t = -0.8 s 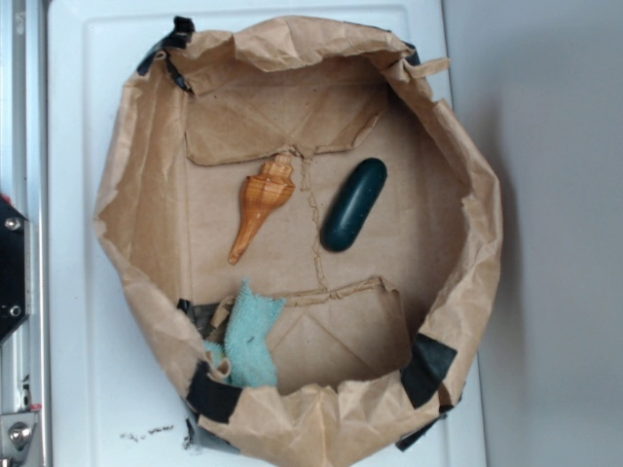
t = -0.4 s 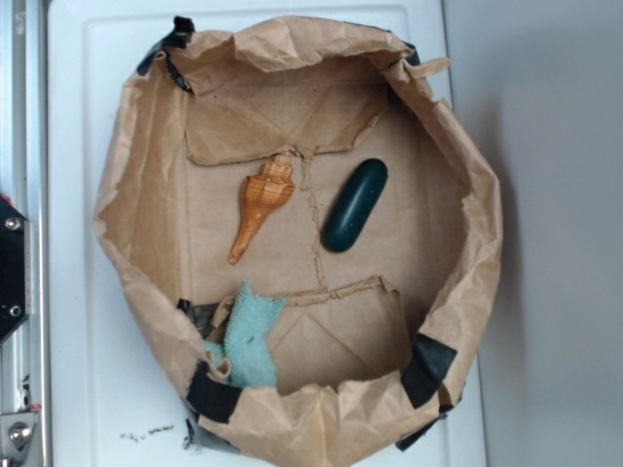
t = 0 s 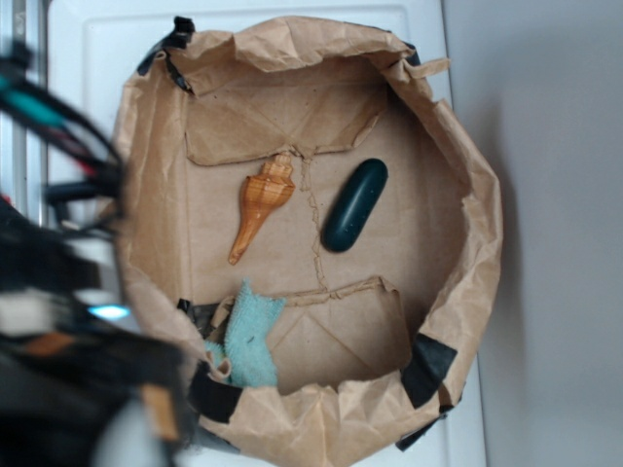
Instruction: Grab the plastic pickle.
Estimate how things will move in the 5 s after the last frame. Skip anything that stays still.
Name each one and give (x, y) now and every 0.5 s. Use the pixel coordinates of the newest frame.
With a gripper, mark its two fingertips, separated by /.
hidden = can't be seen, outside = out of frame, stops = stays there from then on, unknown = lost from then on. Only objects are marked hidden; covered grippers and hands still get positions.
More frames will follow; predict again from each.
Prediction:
dark green plastic pickle: (354, 205) hidden hidden hidden hidden hidden (317, 192) hidden hidden hidden hidden
teal cloth: (247, 341) (247, 341) (247, 341) (247, 341) (247, 341) (256, 343) (265, 345) stops
robot's right gripper: (110, 303)/(121, 455) (314, 296)/(338, 427) (314, 244)/(342, 366) (354, 261)/(383, 365) (369, 251)/(395, 339) (360, 267)/(385, 345) (353, 295)/(367, 337) (359, 311)/(368, 339) (370, 296)/(378, 326) (361, 288)/(356, 318) (360, 261)/(365, 289)

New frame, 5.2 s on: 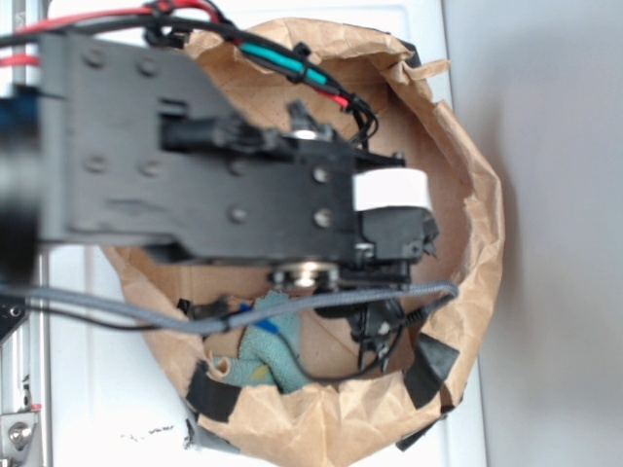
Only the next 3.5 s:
robot's right gripper: (356, 259)/(366, 287) (367, 253)/(392, 309) (349, 200)/(389, 282) (332, 185)/(379, 261) (323, 192)/(370, 261) (328, 200)/(376, 265) (325, 222)/(358, 272) (307, 224)/(341, 282)

